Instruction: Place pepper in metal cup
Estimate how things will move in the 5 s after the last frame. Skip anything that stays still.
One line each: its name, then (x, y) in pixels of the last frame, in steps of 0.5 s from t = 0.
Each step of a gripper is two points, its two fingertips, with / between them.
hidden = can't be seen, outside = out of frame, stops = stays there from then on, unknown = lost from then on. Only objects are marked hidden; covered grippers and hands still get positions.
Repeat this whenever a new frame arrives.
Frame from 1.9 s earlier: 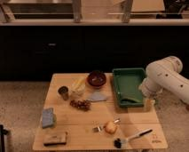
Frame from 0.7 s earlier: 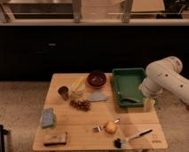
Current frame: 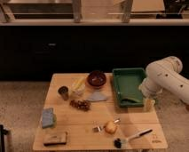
robot's right gripper: (146, 109)/(140, 87) (146, 109)/(140, 87) (146, 109)/(140, 87) (146, 109)/(140, 87) (146, 108)/(141, 87) (142, 111)/(136, 89) (140, 112)/(134, 91) (134, 114)/(127, 92) (132, 115)/(124, 94) (129, 112)/(124, 91) (132, 101)/(131, 82)

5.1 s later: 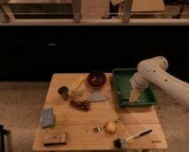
green chili pepper: (131, 100) (131, 100) (131, 100) (131, 100) (131, 100) (131, 99) (131, 99) (131, 99) (129, 98) (128, 97) (126, 96)
robot's right gripper: (131, 100)/(131, 81) (128, 97)/(130, 79) (128, 97)/(131, 80) (128, 99)/(131, 83) (130, 102)/(133, 86) (130, 102)/(133, 88) (131, 100)/(133, 92) (132, 96)/(132, 94) (132, 94)/(132, 93) (133, 91)/(133, 90) (132, 90)/(132, 89)

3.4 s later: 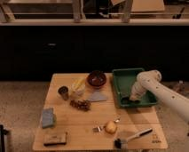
green chili pepper: (131, 99) (129, 98) (128, 97) (126, 96) (125, 95) (124, 94) (122, 92) (121, 91) (119, 90) (118, 89) (116, 88)
robot's right gripper: (131, 97)/(132, 95) (132, 94)/(132, 92) (132, 92)/(133, 90) (132, 90)/(132, 89) (132, 88)/(132, 86) (130, 86)/(130, 85) (128, 85)/(128, 84) (125, 85)/(125, 83) (123, 84)/(123, 83) (121, 84)/(121, 83) (118, 84)/(118, 83)

